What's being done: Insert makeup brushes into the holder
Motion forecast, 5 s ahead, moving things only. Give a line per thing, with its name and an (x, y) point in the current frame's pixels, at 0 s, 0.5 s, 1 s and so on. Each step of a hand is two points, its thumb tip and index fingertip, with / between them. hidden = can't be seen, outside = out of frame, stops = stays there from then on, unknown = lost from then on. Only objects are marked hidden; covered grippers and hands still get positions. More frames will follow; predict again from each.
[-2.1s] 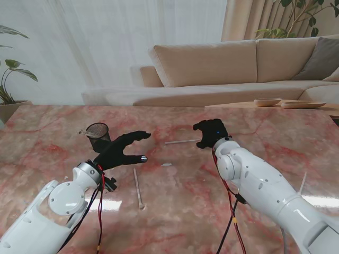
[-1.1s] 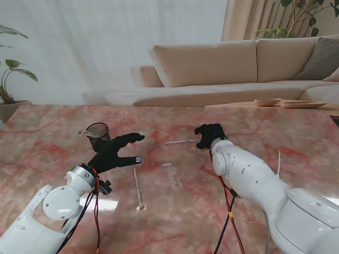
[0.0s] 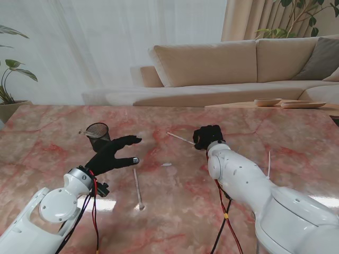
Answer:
thin pink makeup brush: (184, 140) (184, 140) (184, 145) (183, 150) (183, 152) (183, 156) (183, 158) (184, 160) (182, 158) (179, 158) (176, 159)
left hand: (138, 160)/(141, 139) (137, 160)/(140, 140) (136, 159)/(139, 139) (136, 159)/(139, 139) (135, 159)/(138, 139) (134, 158)/(137, 139) (135, 160)/(138, 141) (143, 160)/(144, 143) (158, 157)/(161, 146) (167, 156)/(170, 148) (172, 158)/(175, 150)
right hand: (195, 146)/(195, 141) (195, 147)/(194, 142) (196, 149)/(194, 144) (196, 151)/(194, 147) (196, 153)/(194, 148) (196, 155)/(193, 150) (197, 159)/(194, 153) (199, 158)/(196, 151) (198, 150)/(194, 146) (195, 147)/(191, 144) (191, 147)/(187, 145)

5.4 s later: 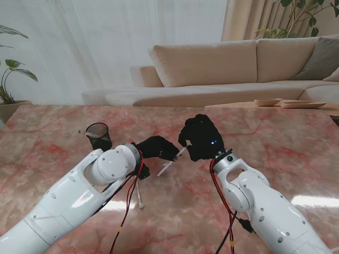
thin pink makeup brush: (173, 160) (173, 160) (174, 161) (174, 161) (174, 159) (174, 157) (161, 144) (127, 121) (98, 113) (94, 114) (96, 116)
left hand: (176, 159)/(179, 152) (176, 160)/(176, 154) (176, 160)/(176, 154) (176, 160)/(177, 154) (176, 158)/(176, 152) (175, 156)/(176, 150) (163, 144)/(162, 139) (129, 121)/(126, 116) (100, 114)/(96, 111) (96, 115)/(92, 112) (98, 117)/(94, 113)
right hand: (188, 147)/(184, 145) (187, 148)/(183, 145) (186, 148)/(182, 146) (186, 147)/(182, 146) (185, 147)/(179, 140) (185, 147)/(174, 130) (188, 145)/(178, 121) (186, 150)/(176, 124) (183, 157)/(174, 133) (183, 159)/(173, 136) (184, 161)/(174, 138)

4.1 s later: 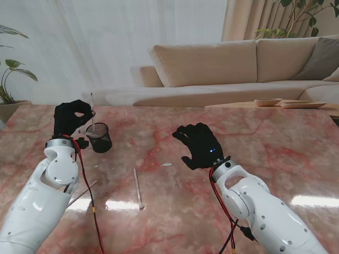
thin pink makeup brush: (93, 113) (95, 115) (96, 116) (97, 119) (103, 133) (102, 135) (102, 135) hidden (102, 135) stops
left hand: (94, 113)/(91, 111) (96, 115)/(92, 112) (98, 117)/(94, 114) (97, 119)/(94, 116) (96, 123)/(97, 116) (100, 120)/(97, 110) (107, 133)/(106, 115) (114, 148)/(116, 128) (116, 157)/(119, 136) (115, 161)/(118, 138) (117, 161)/(121, 139)
right hand: (182, 158)/(173, 134) (183, 160)/(173, 137) (184, 161)/(174, 139) (183, 160)/(173, 139) (183, 160)/(173, 138) (183, 160)/(174, 137) (174, 166)/(176, 143) (157, 182)/(166, 164) (141, 195)/(152, 178) (133, 201)/(141, 180) (140, 197)/(144, 179)

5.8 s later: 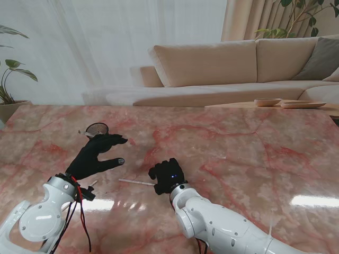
pink makeup brush with rounded bristles: (140, 183) (140, 183) (139, 186) (141, 189) (146, 190) (151, 186) (154, 183) (155, 181) (156, 180) stops
left hand: (123, 161)/(127, 140) (124, 162)/(127, 142) (122, 162)/(125, 143) (121, 162)/(124, 143) (122, 163)/(125, 144) (126, 165)/(129, 147) (131, 172)/(135, 154) (138, 182)/(143, 165) (145, 187)/(151, 171) (150, 186)/(155, 173) (152, 185)/(155, 176)
right hand: (156, 187)/(152, 177) (154, 187)/(150, 179) (154, 186)/(150, 181) (156, 185)/(153, 181) (161, 186)/(158, 181) (166, 184)/(164, 179) (168, 181)/(167, 175) (168, 179)/(167, 172) (168, 178)/(167, 171) stops

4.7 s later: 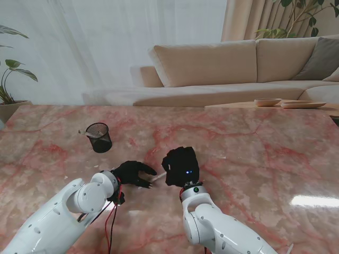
right hand: (167, 177)/(166, 169) (167, 177)/(166, 169) (167, 177)/(165, 169) (167, 177)/(165, 169) (167, 177)/(165, 169) (166, 176)/(165, 169) (166, 176)/(165, 169) (166, 176)/(165, 169) (166, 176)/(164, 169) (165, 174)/(162, 165) (162, 168)/(160, 154)

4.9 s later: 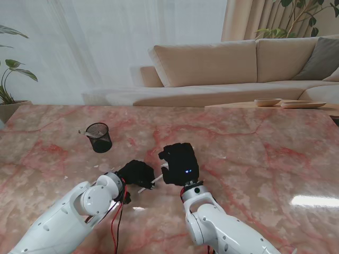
pink makeup brush with rounded bristles: (155, 180) (151, 172) (143, 155) (121, 134) (99, 117) (89, 111) (89, 107) (94, 109) (95, 112) (93, 115) (92, 121)
left hand: (154, 187)/(154, 180) (151, 179)/(150, 172) (143, 162)/(141, 155) (123, 142)/(120, 135) (104, 125)/(100, 120) (95, 117)/(91, 114) (96, 112)/(91, 110) (100, 114)/(96, 111) (101, 116)/(96, 112) (99, 118)/(95, 115) (97, 123)/(95, 119)
right hand: (163, 168)/(160, 157) (159, 166)/(161, 143) (169, 163)/(175, 138) (179, 167)/(184, 144) (183, 168)/(187, 148) (184, 168)/(189, 150) (184, 169)/(190, 152) (186, 170)/(191, 153) stops

